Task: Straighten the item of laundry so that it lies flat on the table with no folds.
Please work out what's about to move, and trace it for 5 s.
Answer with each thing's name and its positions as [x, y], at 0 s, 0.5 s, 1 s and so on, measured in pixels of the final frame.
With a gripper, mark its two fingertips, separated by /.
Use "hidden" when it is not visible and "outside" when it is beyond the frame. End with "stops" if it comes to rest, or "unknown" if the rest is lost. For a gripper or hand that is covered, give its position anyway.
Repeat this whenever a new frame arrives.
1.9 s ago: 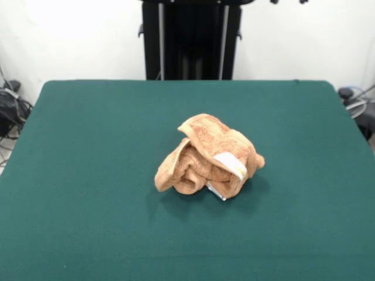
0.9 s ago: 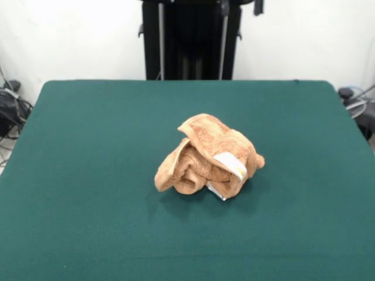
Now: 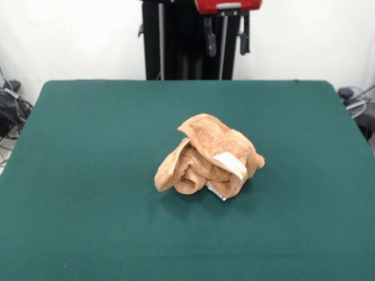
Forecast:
gripper: [244, 49]/[219, 51] [244, 75]/[218, 78] [239, 89]/[212, 92] [228, 88]/[198, 91] [197, 95]/[166, 97] [156, 118]/[127, 118] [160, 131]/[132, 131] [182, 123]/[156, 124] [202, 115]/[177, 116] [211, 115]/[185, 116] [214, 117]/[188, 118]

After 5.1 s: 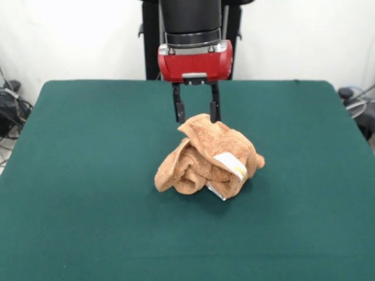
orange towel: [210, 157] [210, 157] [210, 157] [210, 157] [210, 157] [210, 157] [210, 157] [210, 158] [210, 159] [213, 160] [217, 162]
gripper: [215, 119]/[189, 120] [214, 128]/[189, 129] [218, 135]/[194, 135] [223, 134]/[200, 135] [226, 136]/[204, 137] [230, 136]/[207, 137] [229, 137]/[206, 139] [224, 150]/[201, 152] [221, 162]/[198, 164] [234, 165]/[211, 169] [251, 163]/[229, 168]

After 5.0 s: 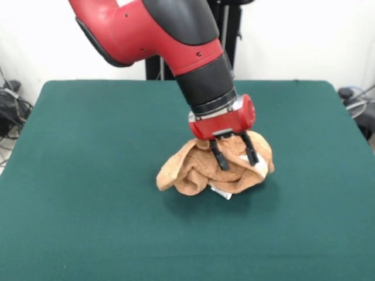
orange towel: [217, 162] [222, 163] [232, 164] [246, 164] [263, 164] [279, 161] [290, 154] [289, 149] [284, 138] [274, 127] [265, 124]
gripper: [252, 163]/[230, 168] [274, 160]/[252, 167] [296, 155]/[274, 162] [332, 156]/[308, 164] [349, 149]/[325, 157] [362, 134]/[338, 143] [354, 130]/[354, 130] [354, 128]/[354, 128] [338, 101]/[338, 101] [323, 86]/[323, 86] [303, 82]/[303, 82]

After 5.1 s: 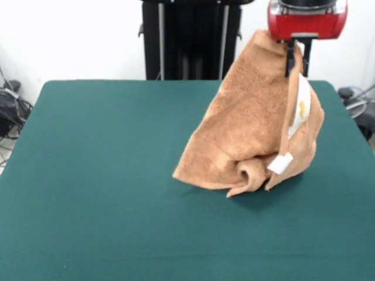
orange towel: [262, 124] [260, 110] [260, 99] [252, 103] [235, 119] [212, 137] [196, 124] [174, 129] [120, 158] [75, 148] [128, 134]
gripper: [302, 80]/[302, 80] [301, 62]/[301, 62] [299, 49]/[299, 49] [294, 48]/[294, 48] [274, 65]/[274, 65] [248, 86]/[248, 86] [230, 71]/[230, 71] [215, 24]/[215, 24] outside outside outside

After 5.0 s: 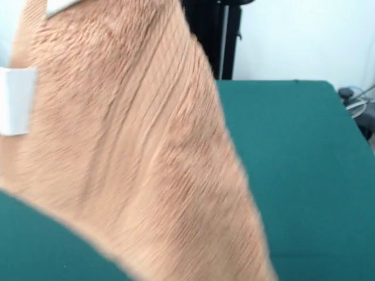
orange towel: [126, 136] [99, 119] [38, 105] [109, 111] [206, 121] [157, 116] [85, 117] [88, 129] [100, 134] [113, 135] [97, 133]
gripper: outside outside outside outside outside outside [86, 1]/[86, 1] [78, 16]/[77, 16] [107, 34]/[107, 34] [110, 37]/[110, 37] [78, 35]/[78, 35]

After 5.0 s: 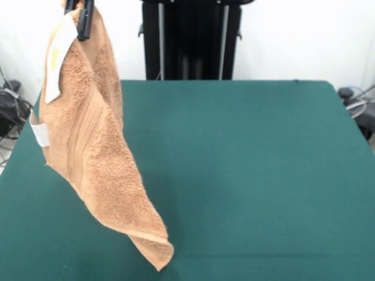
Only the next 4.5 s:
orange towel: [97, 133] [137, 136] [200, 136] [224, 123] [227, 117] [189, 104] [185, 118] [162, 120] [163, 128] [150, 167]
gripper: [78, 35]/[78, 35] [116, 40]/[116, 40] outside outside outside outside outside outside outside outside

